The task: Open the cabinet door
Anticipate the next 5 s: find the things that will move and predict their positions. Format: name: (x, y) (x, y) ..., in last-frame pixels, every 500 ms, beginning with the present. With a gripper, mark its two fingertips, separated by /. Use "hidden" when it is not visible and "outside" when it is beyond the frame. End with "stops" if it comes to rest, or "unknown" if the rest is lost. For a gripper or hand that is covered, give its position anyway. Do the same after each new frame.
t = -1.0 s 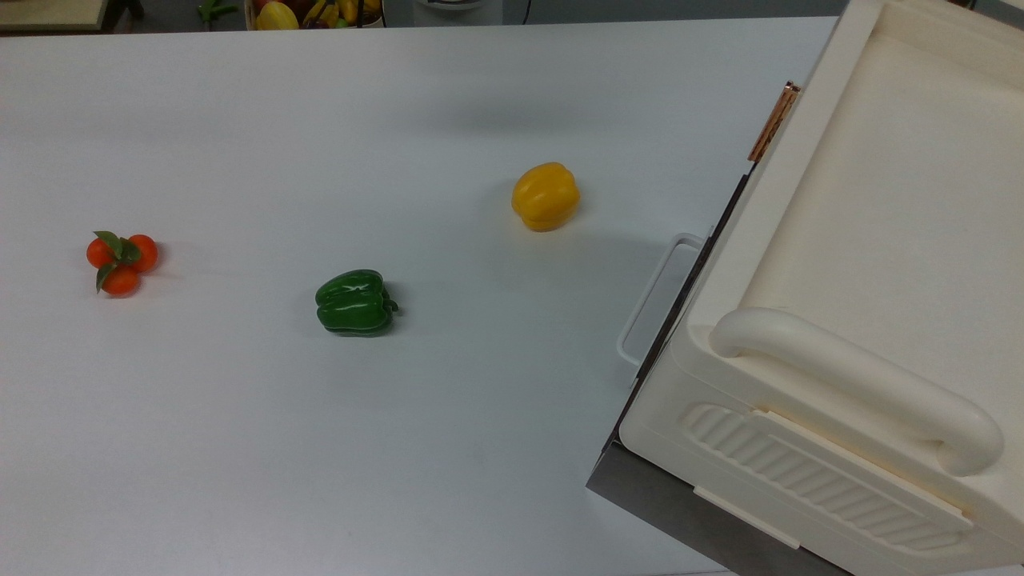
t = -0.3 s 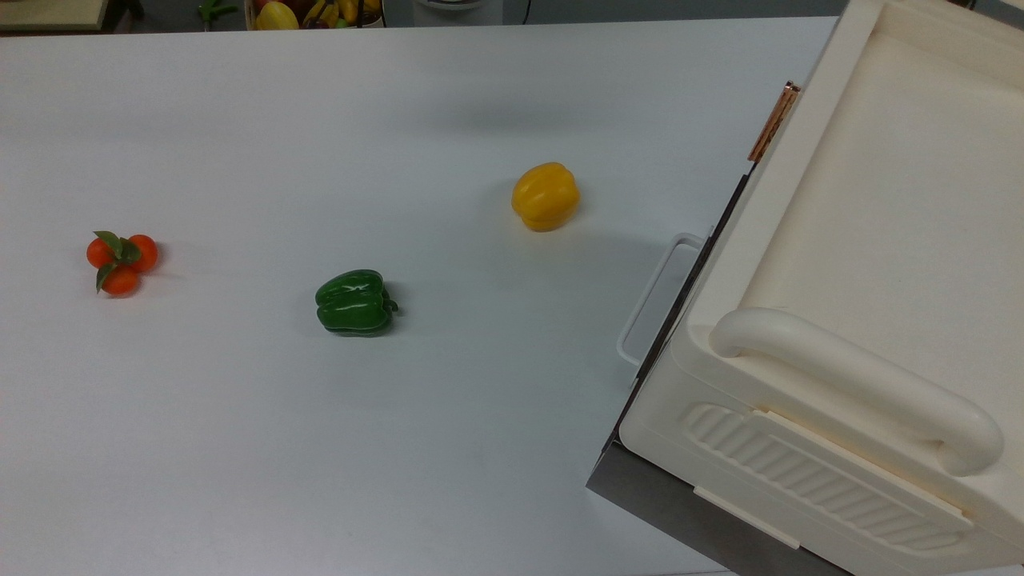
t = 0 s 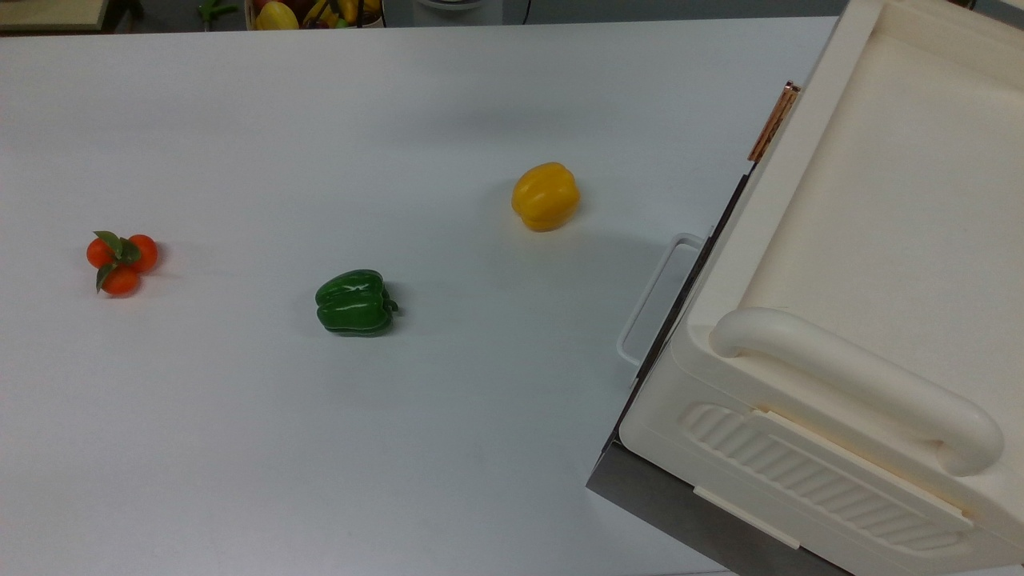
cream cabinet door with copper handle: (755, 195) (755, 195) (755, 195) (755, 195) (755, 195) (755, 195) (755, 195) (755, 195) (755, 195) (744, 196) (700, 202)
gripper: (343, 8)/outside (429, 18)/outside (551, 28)/outside (629, 54)/(659, 24) (711, 55)/(728, 35) (748, 81)/(761, 64) (766, 89)/(778, 72) (788, 104)/(799, 87) (787, 107)/(793, 97) (772, 103)/(779, 94) (708, 88)/(716, 78)

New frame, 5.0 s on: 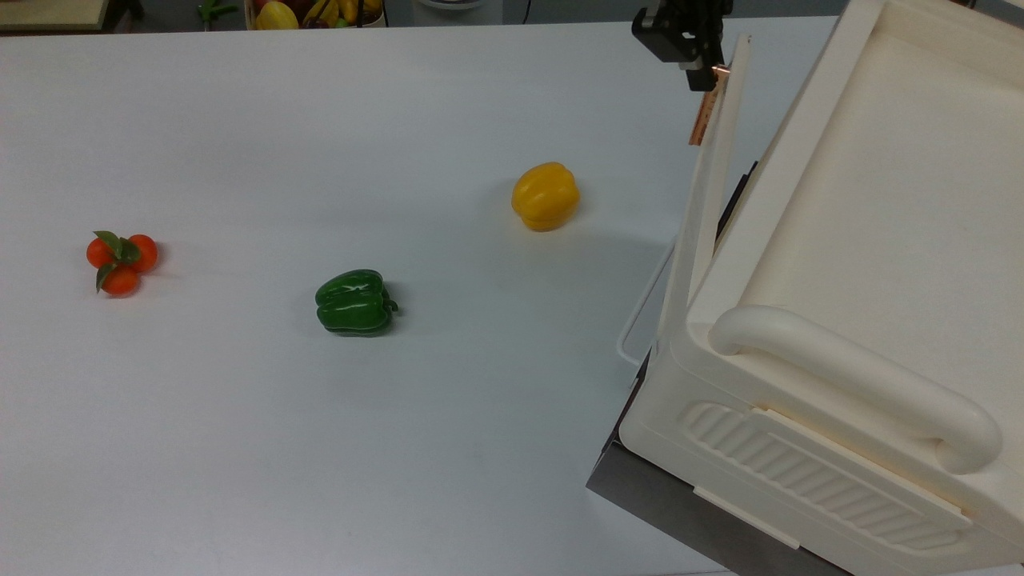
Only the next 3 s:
cream cabinet door with copper handle: (701, 202) (666, 207) (612, 225) (571, 252) (545, 278) (534, 291) (535, 289)
gripper: (710, 88)/(718, 78) (642, 82)/(651, 72) (529, 101)/(532, 99) (442, 158)/(444, 157) (384, 201)/(386, 201) (280, 177)/(331, 166) (282, 63)/(381, 47)

